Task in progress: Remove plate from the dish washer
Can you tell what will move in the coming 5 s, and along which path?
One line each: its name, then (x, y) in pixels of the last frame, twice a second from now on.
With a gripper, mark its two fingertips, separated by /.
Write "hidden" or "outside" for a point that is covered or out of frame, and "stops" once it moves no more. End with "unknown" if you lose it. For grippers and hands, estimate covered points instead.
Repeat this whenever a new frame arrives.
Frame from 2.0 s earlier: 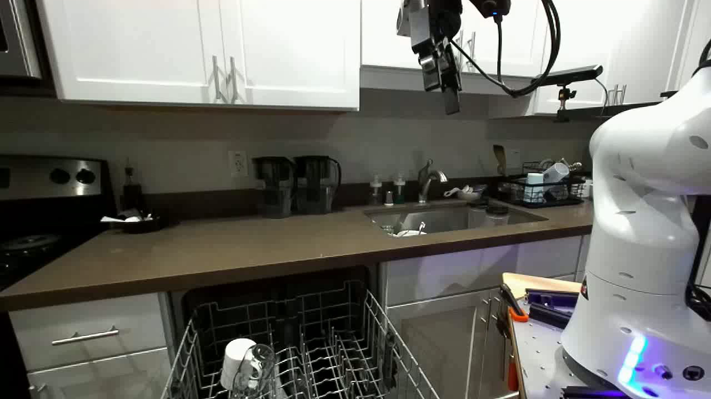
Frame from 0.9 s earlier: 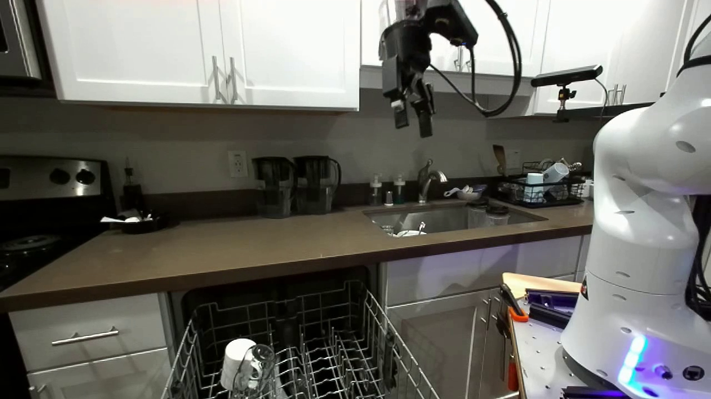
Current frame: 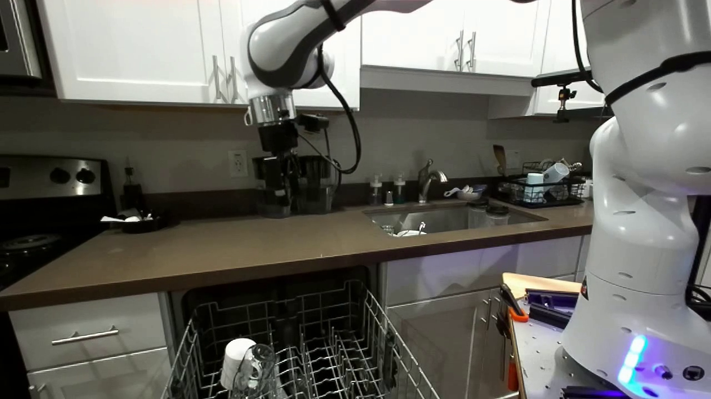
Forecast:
gripper: (298, 196)/(286, 206) (270, 217)/(265, 230) (251, 251)/(245, 270) (234, 288)/(222, 316) (237, 336)/(223, 370) (243, 349)/(231, 383) (237, 360)/(224, 397) (239, 376)/outside (241, 390)/outside outside outside

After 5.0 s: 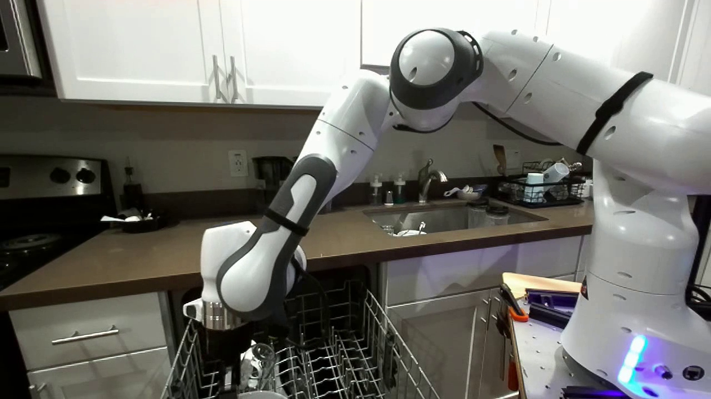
white plate: (257, 398) (256, 397) (252, 393) (249, 388) (256, 379) (266, 365) (276, 388) stops
gripper: outside outside (240, 394)/(240, 396) (239, 380)/(239, 382) (247, 366)/(247, 369) (256, 347)/(255, 350) (270, 331)/(269, 334) (267, 341)/(264, 352) (274, 354)/(269, 379) (272, 366)/(268, 391) (268, 380)/(266, 397)

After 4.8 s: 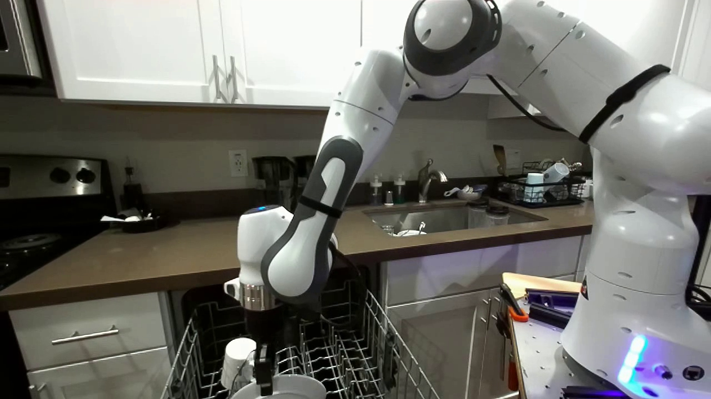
white plate: (279, 395) (276, 390) (273, 386) (273, 378) hidden hidden hidden hidden hidden hidden hidden
gripper: (270, 376)/(267, 394) (266, 389)/(265, 397) (260, 380)/(260, 382) (265, 359)/(265, 361) (259, 352)/(259, 354) (268, 346)/(267, 356) (274, 347)/(270, 371) (259, 354)/(255, 383) (244, 372)/(240, 395) (239, 381)/outside (236, 389)/outside

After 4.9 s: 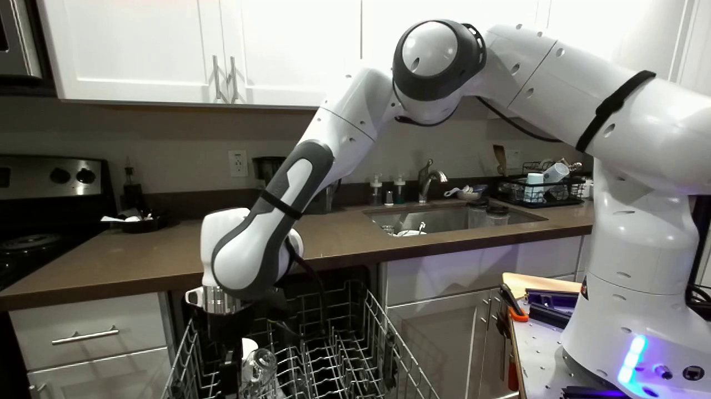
gripper: (236, 387)/outside outside outside outside outside outside (238, 395)/outside (253, 392)/outside outside outside outside

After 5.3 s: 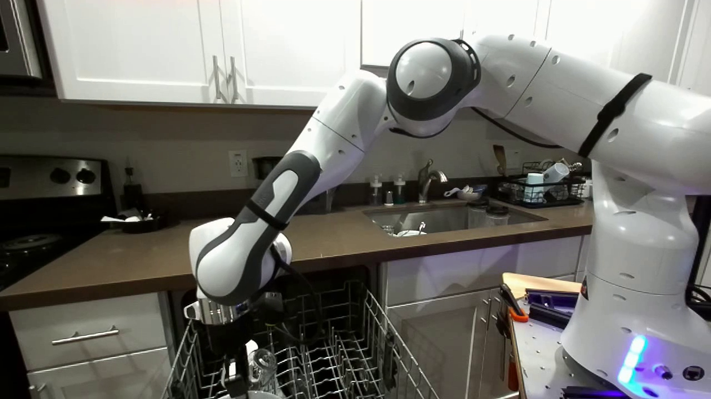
white plate: (251, 398) (250, 398) (244, 398) (245, 397) (248, 395) (257, 390) (272, 388) (286, 383) (289, 384) (283, 383) (280, 375)
gripper: outside outside outside outside (249, 391)/(249, 393) (260, 377)/(260, 380) (271, 377)/(271, 379) (285, 373)/(285, 376) (288, 372)/(287, 375) (283, 370)/(283, 373) (279, 360)/(279, 363)

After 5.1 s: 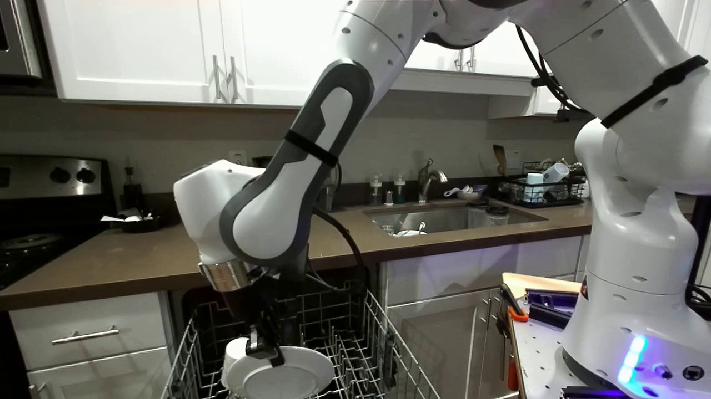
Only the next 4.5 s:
white plate: (280, 374) (284, 361) (287, 341) (290, 321) (295, 299) (301, 284) (308, 271) (314, 259) (315, 247) (315, 236)
gripper: (280, 360)/(279, 363) (284, 349)/(283, 352) (284, 331)/(284, 334) (287, 318)/(286, 321) (291, 298)/(290, 301) (287, 300)/(286, 303) (296, 295)/(296, 298) (306, 268)/(306, 271) (304, 250)/(304, 252) (307, 244)/(307, 246)

